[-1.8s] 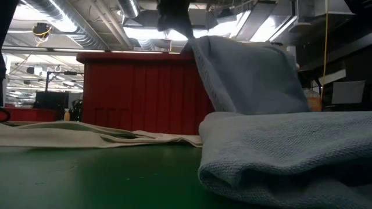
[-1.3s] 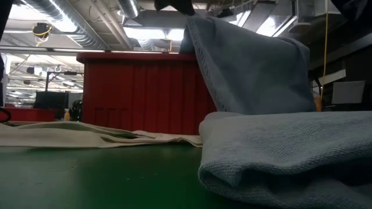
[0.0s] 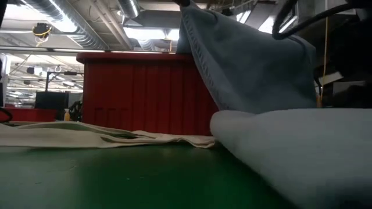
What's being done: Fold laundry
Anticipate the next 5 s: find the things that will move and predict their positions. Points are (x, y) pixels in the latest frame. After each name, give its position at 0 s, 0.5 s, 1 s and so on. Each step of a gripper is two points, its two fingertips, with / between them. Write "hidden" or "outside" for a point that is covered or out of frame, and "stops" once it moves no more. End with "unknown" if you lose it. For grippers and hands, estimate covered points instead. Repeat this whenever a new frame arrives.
light blue jeans: (278, 110) (277, 105) (276, 102) (272, 120) (271, 120) (271, 120) (271, 120) (271, 120) (271, 120) (264, 112) (255, 107)
robot's left gripper: (188, 5)/(188, 5) outside outside (173, 26)/(173, 25) (177, 39)/(179, 27) (198, 1)/outside (202, 47)/(207, 45) (204, 64)/(206, 61) (204, 64)/(205, 63) (185, 18)/(185, 18) outside
robot's right gripper: outside outside outside outside outside outside outside outside outside outside/(361, 61) (371, 115)/(349, 113)

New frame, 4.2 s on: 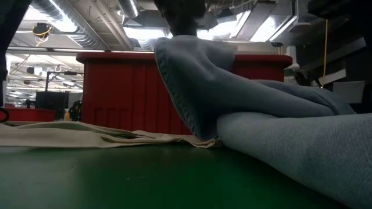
light blue jeans: (270, 120) (260, 107) (251, 107) (242, 108) (203, 93) (216, 113) (221, 116) (221, 122) (229, 127) (234, 129) (234, 128)
robot's left gripper: (203, 52)/(203, 52) outside outside outside outside outside outside (104, 13)/(104, 13) (71, 70)/(71, 70) (60, 80)/(60, 80) (78, 82)/(78, 82)
robot's right gripper: outside outside/(347, 80) outside/(352, 133) outside outside outside (368, 122)/(348, 120) (289, 119)/(284, 114) (288, 119)/(284, 116) (295, 108)/(289, 110) (274, 106)/(272, 103)

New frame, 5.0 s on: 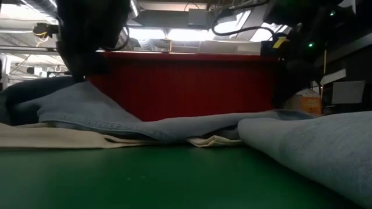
light blue jeans: (234, 128) (235, 128) (234, 127) (234, 127) (234, 127) (235, 127) (239, 127) (241, 128) stops
robot's left gripper: (78, 82)/(78, 82) (90, 83)/(90, 83) (87, 82)/(87, 82) (87, 82)/(87, 82) (87, 83)/(87, 83) (87, 83)/(87, 83) (86, 82)/(86, 82) (83, 82)/(84, 84) (75, 82)/(78, 89) (68, 78)/(70, 83) (54, 75)/(56, 79)
robot's right gripper: (274, 106)/(272, 103) (265, 106)/(267, 104) (262, 105)/(263, 104) (260, 87)/(259, 88) (276, 70)/(270, 78) (301, 140)/(292, 141) outside/(359, 161) outside/(348, 145) (367, 131)/(338, 136) (365, 130)/(338, 135) (363, 130)/(337, 135)

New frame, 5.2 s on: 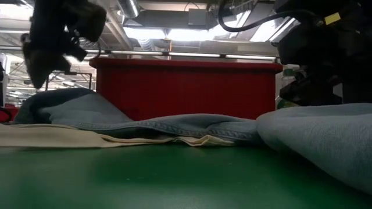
light blue jeans: (242, 129) (242, 129) (242, 129) (242, 129) (231, 125) (214, 116) (196, 108) (211, 112) (225, 116) (230, 117) (230, 116)
robot's left gripper: (32, 83)/(34, 88) (28, 93)/(31, 99) (29, 90)/(34, 97) (32, 94)/(35, 99) (17, 90)/(17, 90) (34, 25)/(34, 25) (116, 2)/(116, 2) (134, 16)/(134, 16) (141, 19)/(141, 19) (142, 15)/(142, 15) (139, 13)/(139, 13)
robot's right gripper: (358, 129)/(333, 135) (353, 129)/(330, 134) (346, 130)/(325, 134) (342, 130)/(321, 133) (343, 130)/(320, 133) (292, 82)/(275, 89) (236, 22)/(228, 34) outside outside outside/(174, 9) outside/(173, 6)

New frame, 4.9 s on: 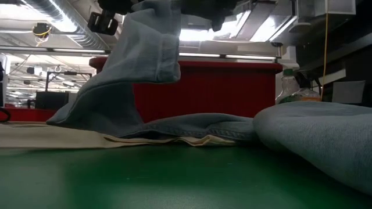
light blue jeans: (229, 116) (232, 117) (234, 117) (242, 121) (252, 127) (255, 128) stops
beige canvas tote bag: (83, 138) (83, 138) (83, 138) (84, 138) (84, 138) (84, 138) (84, 138) (88, 138) (98, 139) stops
robot's left gripper: (140, 13)/(140, 13) (140, 13)/(140, 13) (147, 31)/(150, 24) (143, 38)/(147, 30) (119, 72)/(119, 66) (175, 84)/(176, 81) (201, 104)/(201, 107) (202, 121)/(203, 123) (219, 107)/(219, 107) (214, 115)/(215, 115) (216, 106)/(218, 108)
robot's right gripper: outside/(173, 4) (170, 2)/(172, 10) (188, 18)/(188, 19) (217, 66)/(217, 66) (230, 85)/(231, 85) (235, 89)/(237, 89) (236, 89)/(237, 90) (236, 89)/(237, 90) (236, 89)/(237, 89) (238, 90)/(239, 90) (236, 90)/(240, 90)

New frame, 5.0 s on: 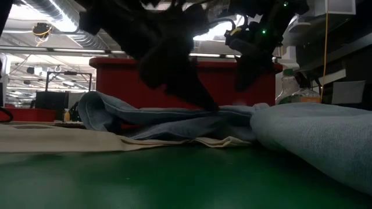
light blue jeans: (255, 130) (255, 130) (255, 130) (255, 130) (255, 130) (256, 130) (253, 130) (248, 131) (241, 136) stops
beige canvas tote bag: (98, 140) (98, 140) (98, 140) (98, 140) (98, 140) (98, 140) (94, 140) (84, 139) (55, 138) (51, 138) (51, 138)
robot's left gripper: (216, 106)/(218, 108) (161, 75)/(160, 72) (72, 92)/(69, 90) (54, 99)/(55, 101) (65, 117)/(71, 120) (82, 114)/(92, 116) (87, 115)/(90, 115) (69, 115)/(69, 116) (43, 111)/(43, 111) (33, 107)/(34, 108) (27, 106)/(28, 110)
robot's right gripper: (236, 90)/(240, 90) (237, 68)/(241, 75) (243, 58)/(240, 65) (247, 83)/(241, 86) (248, 83)/(242, 86) (248, 83)/(242, 86) (261, 83)/(251, 88) (256, 111)/(247, 108) (294, 140)/(282, 136) (326, 156)/(310, 152) (320, 135)/(305, 134)

